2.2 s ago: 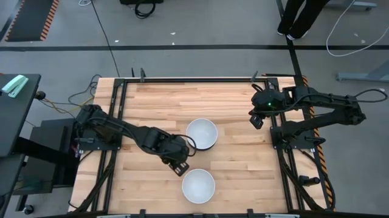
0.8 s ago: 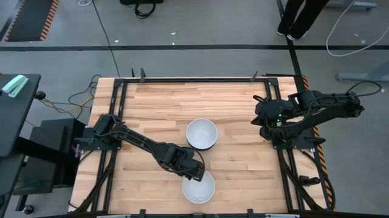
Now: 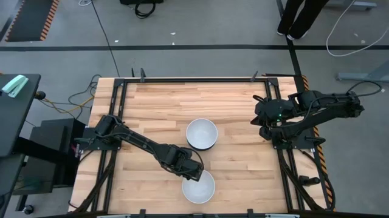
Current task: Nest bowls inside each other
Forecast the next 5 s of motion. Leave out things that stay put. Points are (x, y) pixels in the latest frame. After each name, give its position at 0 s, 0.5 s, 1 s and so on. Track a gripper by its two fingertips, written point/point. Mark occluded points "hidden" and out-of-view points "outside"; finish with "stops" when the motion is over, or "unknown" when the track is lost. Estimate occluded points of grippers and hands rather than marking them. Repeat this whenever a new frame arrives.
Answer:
white bowl: (198, 186) (198, 186) (200, 187) (204, 183) (205, 179) (204, 155) (205, 131) (204, 125) (204, 130) (207, 135) (209, 136)
white bowl with dark exterior: (202, 134) (202, 134) (202, 134) (202, 134) (202, 134) (202, 134) (202, 134) (202, 134) (202, 134) (206, 137) (209, 138)
robot's left gripper: (185, 172)/(188, 174) (186, 176)/(189, 177) (189, 178)/(191, 179) (191, 178)/(191, 178) (196, 175)/(196, 175) (190, 144)/(190, 144) (191, 119)/(191, 119) (193, 121)/(193, 121) (193, 122)/(193, 122) (193, 129)/(193, 129) (197, 127)/(199, 129)

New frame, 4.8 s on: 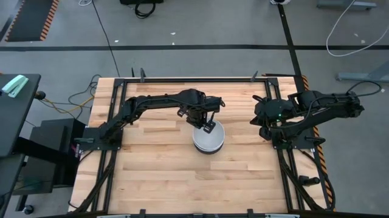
robot's left gripper: (197, 127)/(198, 127) (197, 126)/(201, 128) (196, 118)/(201, 121) (200, 125)/(200, 125) (200, 128)/(200, 129) (199, 129)/(199, 129) (200, 131)/(201, 131) (206, 124)/(206, 124) (203, 122)/(203, 122) (208, 121)/(208, 121) (203, 112)/(205, 114)
robot's right gripper: (251, 123)/(251, 122) (250, 123)/(250, 122) (249, 123)/(249, 122) (249, 123)/(249, 122) (249, 123)/(249, 122) (249, 123)/(249, 122) (250, 125)/(250, 125) (242, 132)/(242, 132) (239, 139)/(239, 139) (235, 139)/(235, 139) (231, 136)/(231, 136)

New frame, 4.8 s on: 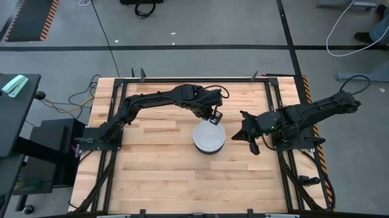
robot's left gripper: (207, 115)/(208, 116) (198, 113)/(199, 114) (188, 114)/(190, 115) (194, 140)/(195, 141) (196, 150)/(197, 151) (194, 164)/(195, 166) (223, 194)/(223, 196) (200, 159)/(200, 160) (162, 138)/(161, 140) (137, 128)/(136, 130) (117, 118)/(116, 119)
robot's right gripper: (232, 138)/(232, 138) (236, 134)/(236, 134) (256, 134)/(256, 133) (272, 125)/(271, 125) (278, 131)/(277, 130) (280, 133)/(279, 133) (276, 136)/(275, 136) (280, 140)/(279, 139) (284, 133)/(284, 132) (279, 112)/(279, 112) (297, 95)/(296, 94)

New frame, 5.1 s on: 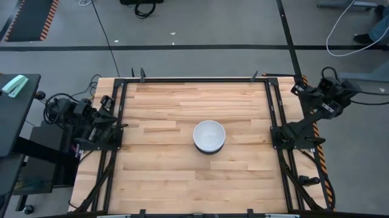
robot's left gripper: (117, 119)/(117, 120) (127, 125)/(126, 126) (135, 132)/(134, 133) (139, 135)/(138, 137) (141, 137)/(140, 138) (147, 141)/(146, 142) (149, 135)/(149, 136) stops
robot's right gripper: (299, 93)/(298, 93) (286, 104)/(286, 104) (271, 121)/(271, 121) (267, 128)/(266, 128) (263, 130)/(263, 130) (252, 127)/(252, 127) (243, 117)/(243, 116) (244, 113)/(244, 113) stops

